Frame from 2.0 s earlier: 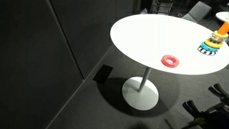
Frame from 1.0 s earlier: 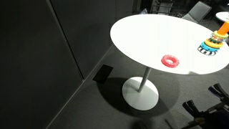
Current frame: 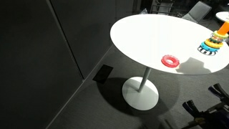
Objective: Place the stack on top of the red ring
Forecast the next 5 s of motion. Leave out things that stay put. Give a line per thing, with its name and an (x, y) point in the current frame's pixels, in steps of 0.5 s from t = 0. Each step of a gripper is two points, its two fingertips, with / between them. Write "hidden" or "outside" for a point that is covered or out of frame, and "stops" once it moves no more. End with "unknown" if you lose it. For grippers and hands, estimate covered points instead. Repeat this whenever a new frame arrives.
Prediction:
red ring: (170, 61) (170, 61) (170, 61) (170, 61) (170, 61) (170, 61) (170, 61) (170, 61) (171, 61) (174, 60) (181, 59)
gripper: outside outside outside (228, 38)/(205, 38) (212, 52)/(192, 52) (198, 55)/(181, 56) (190, 58)/(174, 58) (188, 59)/(172, 59) (189, 60)/(174, 61) (189, 61)/(177, 61) (189, 60)/(183, 60)

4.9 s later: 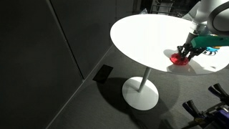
red ring: (179, 59) (187, 58) (197, 58) (203, 57) (199, 53) (196, 52) (193, 52) stops
gripper: (187, 61)/(182, 61) (195, 60)/(190, 59) (206, 60)/(200, 60) (213, 60)/(207, 59) (210, 57)/(204, 56) (203, 53)/(197, 53) (205, 54)/(192, 53) (214, 51)/(195, 50) (220, 40)/(200, 40) outside/(209, 31) outside/(217, 28)

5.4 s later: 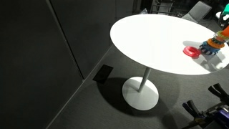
colorful ring stack with orange post: (217, 41) (222, 42) (220, 40) (214, 38) (208, 37) (203, 37) (202, 38) stops
gripper: outside/(225, 29) outside/(228, 29) outside/(226, 26) outside/(221, 21) (223, 22)/(212, 21) (219, 23)/(208, 22) (217, 25)/(206, 24) (216, 25)/(205, 25) (216, 25)/(205, 24) (222, 23)/(200, 22) (219, 25)/(198, 23)

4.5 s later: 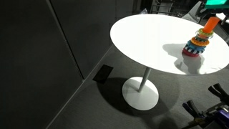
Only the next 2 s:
gripper: (222, 23)/(201, 22) (220, 25)/(198, 23) (218, 27)/(197, 25) (225, 23)/(201, 24) outside/(208, 13)

